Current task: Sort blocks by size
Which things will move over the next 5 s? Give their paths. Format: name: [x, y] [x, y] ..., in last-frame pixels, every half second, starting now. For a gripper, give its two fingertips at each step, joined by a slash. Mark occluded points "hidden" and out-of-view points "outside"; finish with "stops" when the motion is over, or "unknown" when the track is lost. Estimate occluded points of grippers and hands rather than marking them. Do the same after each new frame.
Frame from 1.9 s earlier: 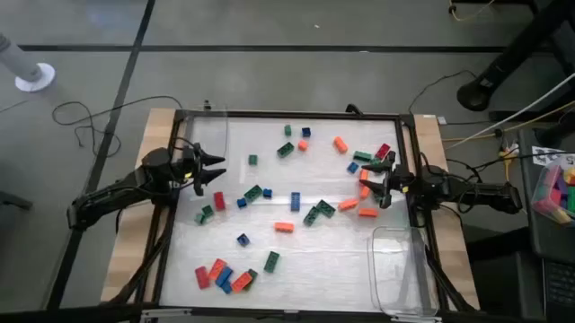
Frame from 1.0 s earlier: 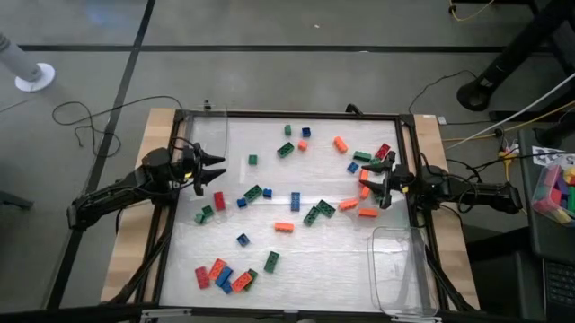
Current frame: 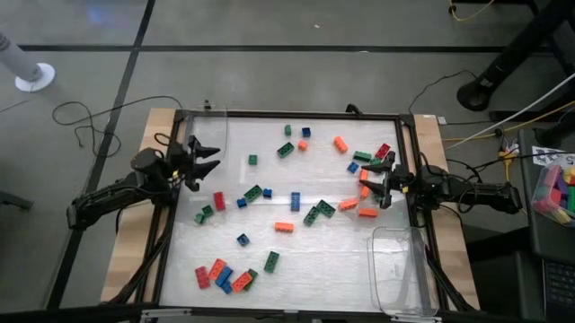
small blue block: [242, 203] [242, 203] [242, 203] [241, 202] [241, 201] [237, 192] [229, 170] [220, 148] hidden hidden hidden
robot's left gripper: [221, 151]/[221, 162] [239, 167]/[238, 179] [242, 189]/[241, 199] [240, 197]/[240, 207] [241, 198]/[241, 208] [242, 201]/[243, 204] [256, 181]/[256, 185] [220, 140]/[224, 143] [210, 136]/[216, 139] [210, 130]/[219, 134] [211, 128]/[221, 133]
robot's right gripper: [359, 180]/[361, 168] [363, 176]/[364, 163] [363, 175]/[365, 162] [363, 175]/[365, 162] [363, 175]/[364, 163] [363, 175]/[364, 163] [363, 174]/[365, 162] [362, 167]/[366, 156] [362, 166]/[367, 155] [365, 160]/[372, 152] [362, 165]/[373, 161]

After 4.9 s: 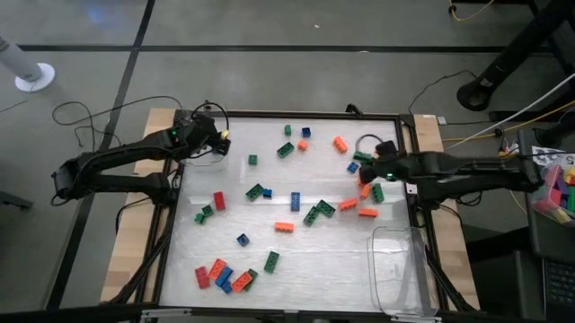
long orange block: [364, 176] hidden hidden hidden hidden hidden [369, 240] [397, 264] [404, 264] [404, 264] hidden
robot's left gripper: [211, 128]/[221, 133] [211, 129]/[221, 133] [211, 128]/[220, 133] [211, 128]/[220, 133] [211, 128]/[220, 133] [211, 129]/[221, 133] [212, 129]/[221, 134] [225, 139]/[232, 145] [246, 162]/[250, 171] [251, 192]/[254, 201] [249, 186]/[254, 195]
robot's right gripper: [361, 164]/[372, 159] [359, 175]/[371, 171] [363, 174]/[375, 172] [363, 175]/[374, 174] [360, 174]/[363, 172] [337, 192]/[339, 190] [368, 243]/[370, 239] [402, 267]/[404, 262] [406, 271]/[410, 263] [396, 266]/[400, 255] [391, 266]/[395, 255]

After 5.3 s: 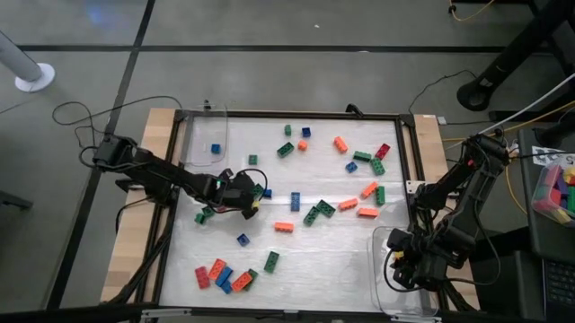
long green block: [254, 192] [261, 191] [292, 205] [322, 219] [350, 232] [369, 240] [384, 246] hidden hidden [392, 264] [392, 264]
robot's left gripper: [249, 187]/[255, 195] [254, 189]/[260, 197] [266, 192]/[268, 195] [306, 208]/[306, 212] [354, 235]/[355, 241] [379, 247]/[380, 253] [381, 245]/[383, 253] [380, 244]/[381, 252] [348, 226]/[349, 235] [307, 215]/[309, 223] [267, 233]/[270, 241]
robot's right gripper: [391, 266]/[395, 255] [390, 265]/[394, 254] [386, 262]/[389, 250] [380, 262]/[382, 249] [379, 283]/[377, 268] [375, 270]/[373, 254] [377, 261]/[378, 247] [387, 259]/[391, 246] [373, 248]/[377, 235] [358, 224]/[360, 211] [344, 210]/[343, 198]

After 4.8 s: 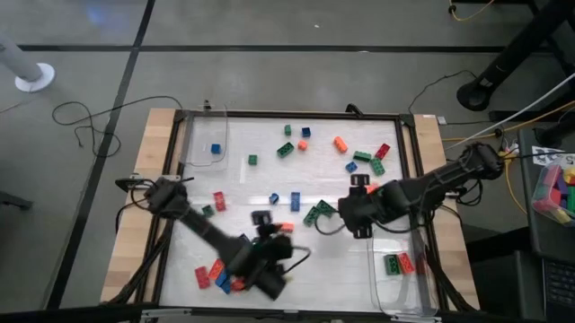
robot's left gripper: [281, 225]/[283, 233] [260, 245]/[262, 253] [259, 249]/[261, 257] [260, 253]/[263, 262] [264, 248]/[268, 256] [276, 256]/[280, 263] [277, 256]/[282, 262] [273, 251]/[282, 260] [269, 254]/[277, 263] [290, 261]/[294, 267] [361, 263]/[363, 270]
robot's right gripper: [347, 211]/[347, 198] [347, 207]/[346, 195] [346, 210]/[345, 198] [346, 211]/[345, 206] [344, 220]/[343, 215] [374, 268]/[373, 261] [400, 288]/[398, 275] stops

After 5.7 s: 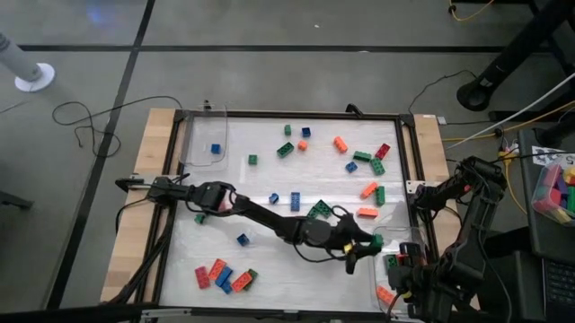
long green block: [376, 243] [379, 247] [380, 249] hidden hidden [375, 252] [376, 257] stops
robot's left gripper: [380, 243]/[381, 251] [382, 245]/[383, 254] [382, 244]/[382, 254] [382, 242]/[382, 251] [381, 241]/[381, 250] [379, 242]/[380, 251] [380, 253]/[381, 261] [381, 253]/[382, 260] [378, 256]/[378, 264] stops
robot's right gripper: [397, 288]/[396, 272] [384, 275]/[383, 258] [364, 246]/[367, 230] [379, 247]/[383, 232] [391, 254]/[395, 239] [394, 258]/[397, 243] [391, 271]/[391, 256] [384, 265]/[385, 253] [390, 266]/[391, 253] [377, 266]/[379, 253] [375, 260]/[376, 255]

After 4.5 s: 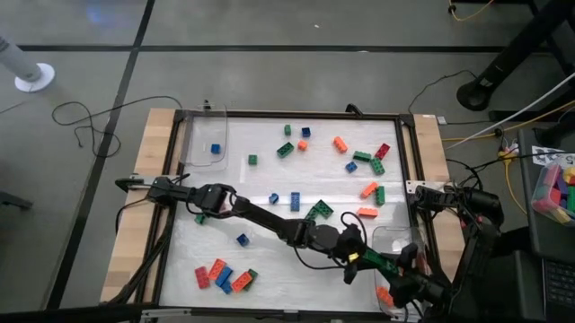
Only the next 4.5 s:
long green block: [375, 258] [375, 257] [384, 261] [396, 264] [397, 266] [397, 266] hidden hidden hidden hidden
robot's left gripper: [380, 258]/[381, 266] [380, 259]/[380, 267] [365, 248]/[365, 261] [318, 229]/[318, 243] [268, 232]/[271, 247] [240, 266]/[246, 280] [243, 272]/[250, 285] [243, 273]/[250, 285] [243, 272]/[250, 284] [245, 275]/[248, 280]
robot's right gripper: [377, 266]/[379, 253] [375, 260]/[376, 255] [387, 265]/[387, 259] [408, 273]/[407, 262] [411, 273]/[410, 262] [391, 263]/[392, 251] [369, 255]/[368, 243] [366, 253]/[364, 241] stops

